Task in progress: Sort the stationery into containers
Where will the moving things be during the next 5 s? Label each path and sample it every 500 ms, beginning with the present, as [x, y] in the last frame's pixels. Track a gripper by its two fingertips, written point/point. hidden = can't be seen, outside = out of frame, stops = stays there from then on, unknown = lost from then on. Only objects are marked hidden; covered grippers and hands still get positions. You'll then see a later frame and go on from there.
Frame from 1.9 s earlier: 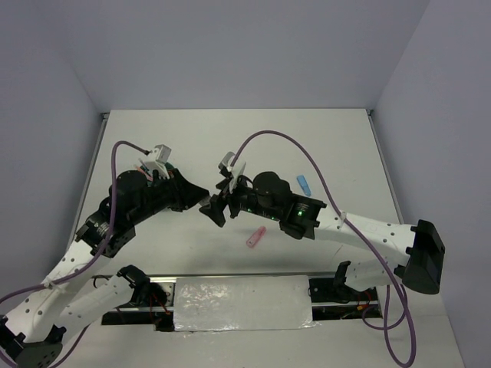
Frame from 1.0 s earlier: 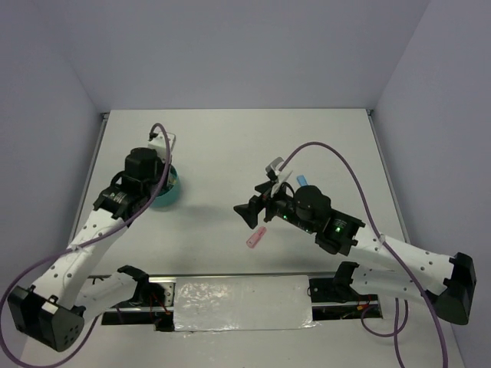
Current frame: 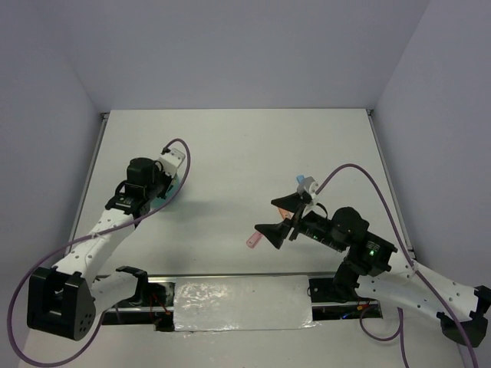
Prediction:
pink highlighter: [256, 237] [256, 237] [256, 237] hidden hidden [225, 217] [223, 214] [215, 206] [173, 182] [151, 179] [130, 175]
robot's left gripper: [164, 177]/[167, 179] [148, 168]/[172, 179] [133, 169]/[162, 169] [136, 184]/[164, 184] [141, 188]/[168, 187] [202, 199]/[218, 200] [212, 201]/[229, 200] [221, 196]/[224, 196] [113, 168]/[117, 166] [111, 168]/[115, 166] [120, 166]/[123, 164]
robot's right gripper: [254, 225]/[270, 202] [251, 224]/[268, 204] [252, 231]/[278, 237] [243, 233]/[266, 242] [253, 238]/[259, 239] [219, 223]/[225, 220] [220, 215]/[226, 210] [218, 212]/[224, 206] [253, 206]/[274, 192] [256, 220]/[275, 201] [260, 222]/[278, 202]

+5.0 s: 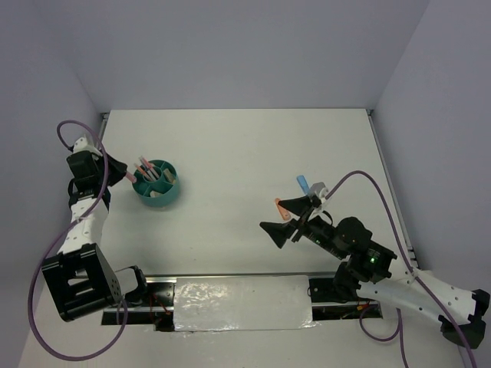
pink highlighter: [128, 175] [137, 178] [140, 179] [140, 179] [140, 179] [140, 179] [140, 179] hidden hidden [140, 179] [140, 179]
orange highlighter: [282, 209] [282, 209] [282, 209] [282, 209] [280, 211] [257, 216] [191, 210] [179, 199] [158, 184] [141, 178] [141, 184]
robot's left gripper: [120, 166]/[123, 164] [124, 171]/[130, 166] [121, 176]/[136, 165] [101, 184]/[123, 169] [115, 192]/[139, 180] [136, 190]/[157, 180] [164, 184]/[178, 177] [173, 188]/[180, 185] [166, 177]/[166, 177] [123, 163]/[124, 163] [125, 176]/[127, 175]
robot's right gripper: [260, 222]/[277, 202] [261, 220]/[279, 201] [261, 216]/[281, 199] [266, 206]/[290, 200] [276, 214]/[291, 210] [253, 221]/[259, 218] [193, 218]/[198, 212] [178, 203]/[184, 197] [178, 210]/[198, 188] [251, 195]/[272, 181] [260, 200]/[281, 185]

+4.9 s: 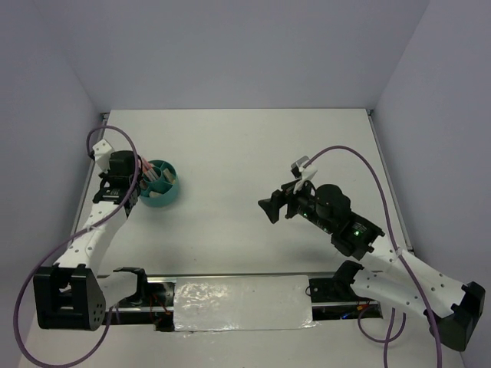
blue highlighter: hidden hidden [304, 186] [304, 186] [274, 190] [220, 203] [202, 193] [174, 181] [135, 181] [138, 183] [140, 184]
robot's left gripper: [124, 176]/[125, 175] [120, 184]/[138, 168] [117, 169]/[142, 157] [127, 191]/[153, 184] [155, 186]/[176, 181] [189, 183]/[203, 181] [201, 188]/[204, 188] [167, 170]/[170, 169] [123, 176]/[126, 173] [126, 179]/[132, 175] [119, 186]/[140, 170]
robot's right gripper: [259, 200]/[281, 186] [260, 200]/[281, 185] [289, 185]/[312, 186] [294, 190]/[315, 190] [286, 196]/[292, 196] [217, 215]/[221, 211] [202, 203]/[207, 198] [212, 211]/[232, 195] [232, 214]/[252, 197] [236, 219]/[254, 201] [242, 219]/[262, 202]

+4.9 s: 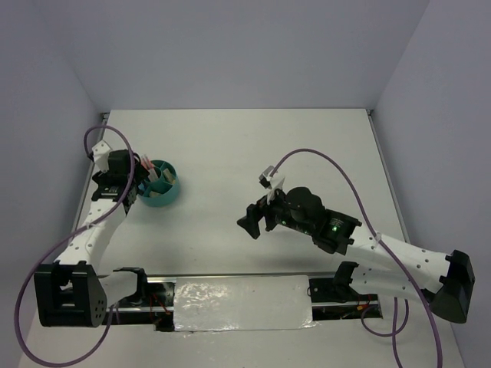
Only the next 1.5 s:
robot's left gripper: [118, 185]/[137, 169] [116, 177]/[143, 169] [94, 208]/[124, 199] [95, 218]/[126, 208]
robot's right gripper: [238, 221]/[256, 202] [304, 187]/[332, 180] [373, 205]/[398, 199] [359, 211]/[385, 205]

